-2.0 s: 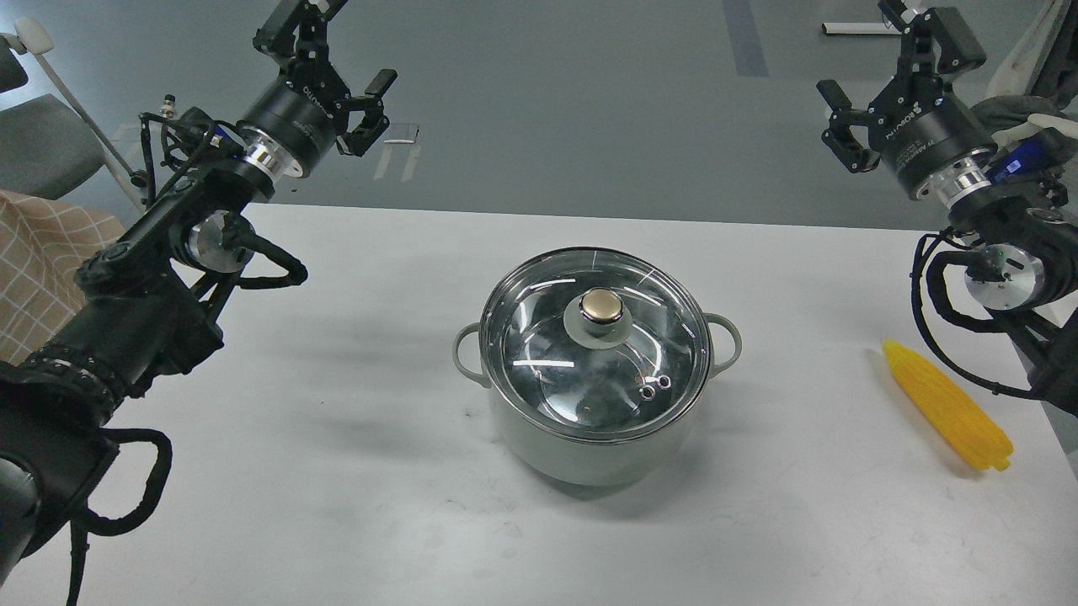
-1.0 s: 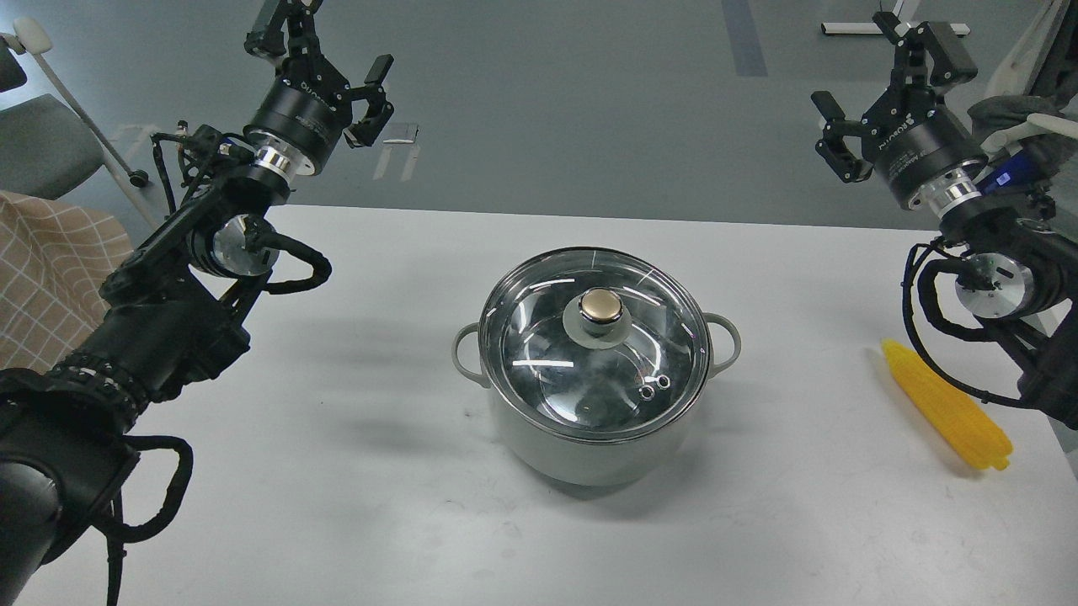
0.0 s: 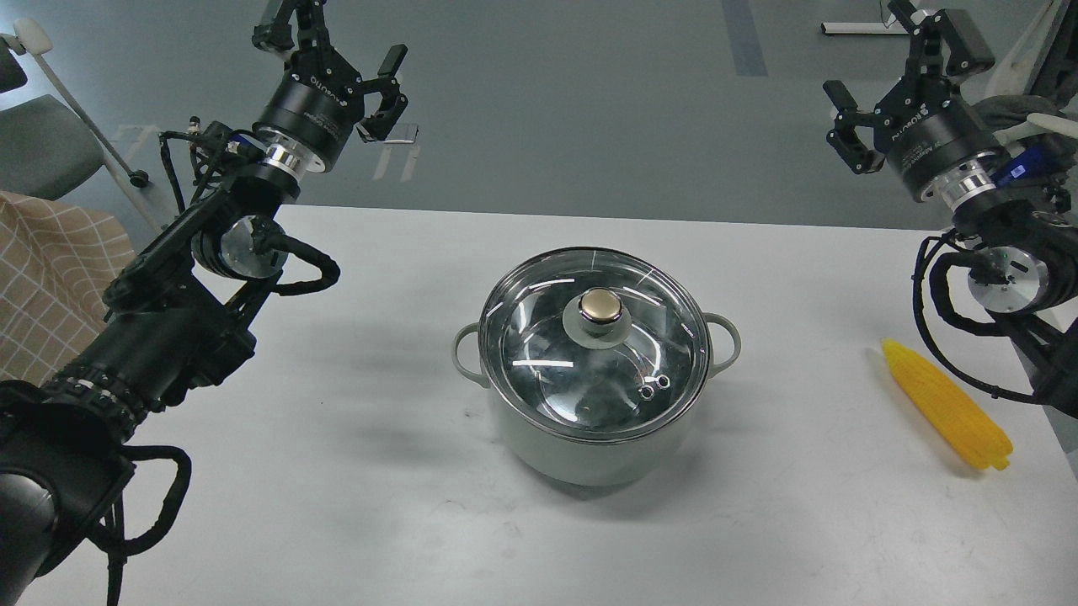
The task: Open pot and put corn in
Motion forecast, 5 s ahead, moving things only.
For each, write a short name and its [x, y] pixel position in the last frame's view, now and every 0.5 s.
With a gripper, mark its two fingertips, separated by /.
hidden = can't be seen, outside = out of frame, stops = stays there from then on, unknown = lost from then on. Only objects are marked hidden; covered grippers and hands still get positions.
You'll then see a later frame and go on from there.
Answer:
glass pot lid with gold knob: [595, 343] [595, 343] [595, 343] [595, 343] [595, 343] [595, 343] [595, 343] [595, 343] [596, 342] [597, 329] [477, 179]
robot's left gripper: outside/[397, 46] outside/[396, 40] outside/[398, 45] outside outside [659, 236]/[620, 162] [648, 321]/[616, 250] [630, 340]/[598, 276] [617, 333]/[598, 297] [622, 308]/[618, 300] [496, 149]/[491, 140]
robot's right gripper: [890, 11]/[829, 86] [904, 7]/[840, 82] [910, 4]/[845, 79] [942, 5]/[877, 80] [991, 63]/[933, 132] [1020, 81]/[965, 149] [1039, 86]/[983, 155] [1035, 94]/[979, 162] [1033, 99]/[978, 166] [1028, 104]/[973, 170] [1016, 105]/[962, 171]

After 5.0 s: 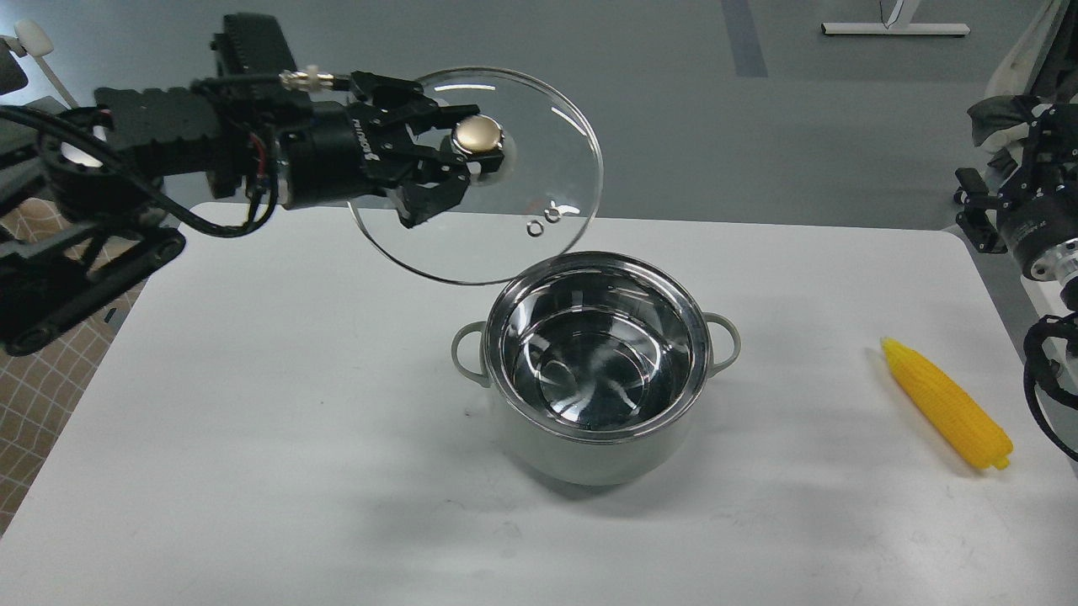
glass pot lid with gold knob: [475, 177] [350, 236] [287, 301] [281, 350] [278, 360] [288, 369] stops
robot's left gripper: [491, 147]/[486, 138] [348, 210]/[341, 202] [292, 278]/[284, 272] [288, 325]/[273, 314] [292, 345]/[252, 320] [296, 348]/[245, 318] [276, 189]/[226, 180] outside/[272, 7] outside/[340, 34] outside/[366, 57] outside/[393, 55]
robot's right gripper: [1016, 105]/[962, 171] [1009, 111]/[956, 176] [1006, 120]/[954, 185] [1004, 125]/[953, 190] [1003, 127]/[952, 192] [1003, 128]/[952, 192] [1004, 121]/[953, 186] [1018, 84]/[962, 153] [1021, 66]/[955, 135] [1057, 66]/[1001, 139] [1024, 193]/[1073, 219]

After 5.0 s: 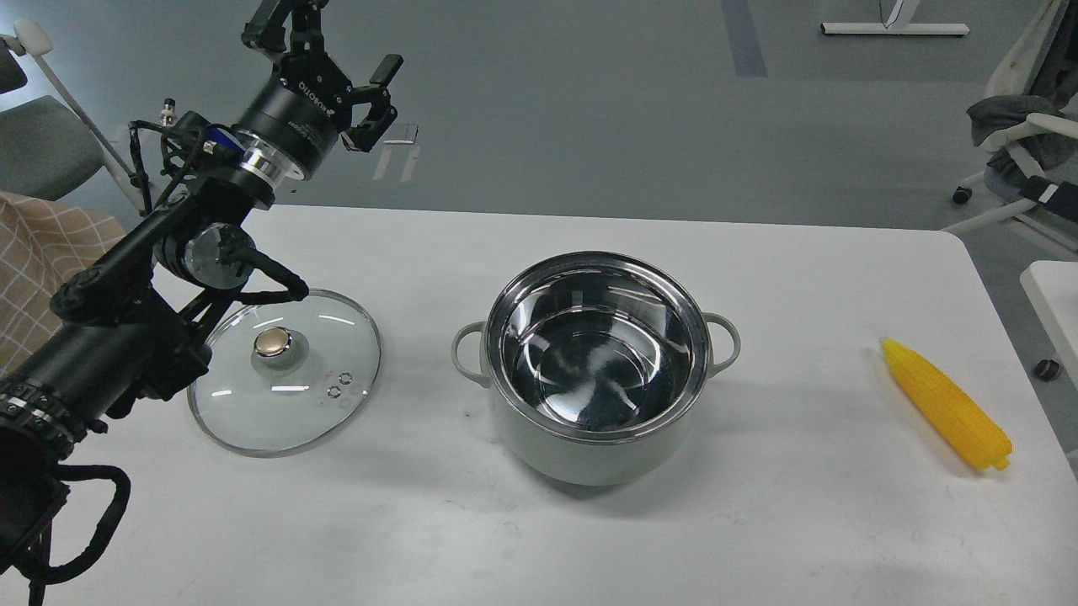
yellow corn cob: [947, 404] [947, 404] [947, 404] [947, 404] [947, 404] [937, 392] [901, 241] [736, 194] [606, 279] [596, 310] [586, 341]
robot's left gripper: outside/[392, 55] outside/[408, 62] outside/[407, 69] outside/[414, 71] outside/[412, 70] outside/[412, 70] outside/[411, 69] outside/[407, 67] outside/[408, 60] outside/[399, 67] outside/[398, 71]
robot's right gripper: [1027, 183]/[1073, 211] [934, 353]/[995, 338] [913, 410]/[969, 381] [928, 416]/[984, 388] [920, 408]/[941, 398] [923, 389]/[927, 388] [877, 235]/[881, 232] [713, 165]/[717, 161] [599, 295]/[602, 289] [595, 340]/[601, 330] [582, 358]/[596, 334]

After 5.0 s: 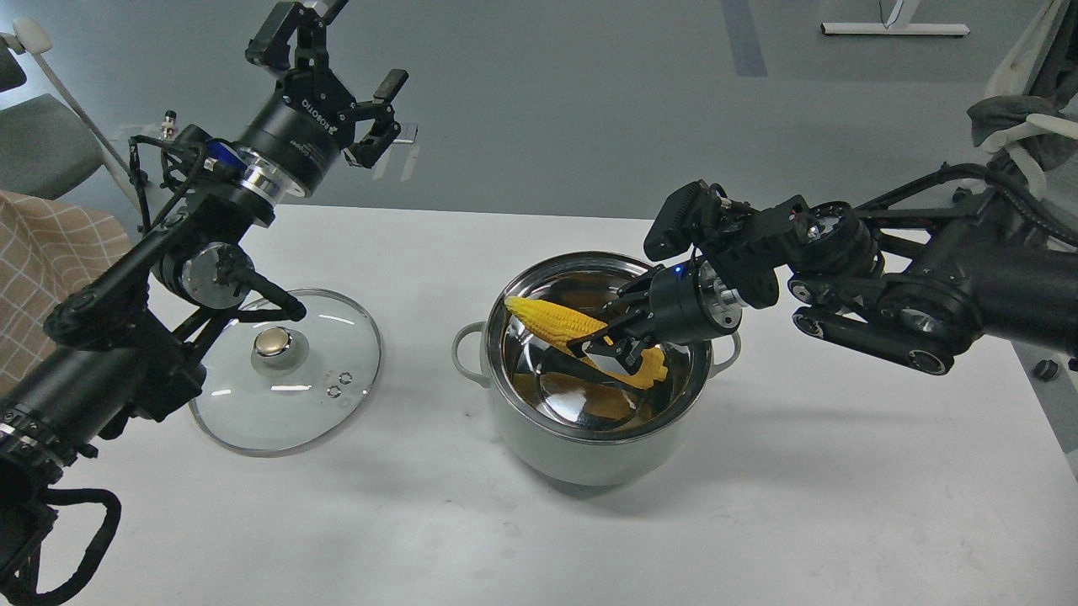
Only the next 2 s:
yellow corn cob: [586, 342] [597, 360] stops
robot's left gripper: outside/[398, 71] outside/[398, 72] outside/[398, 72] outside/[396, 70] [375, 34]/[419, 104]
robot's right gripper: [582, 358]/[596, 334] [585, 363]/[607, 325] [588, 275]/[627, 234] outside/[779, 22] [879, 35]/[841, 104]

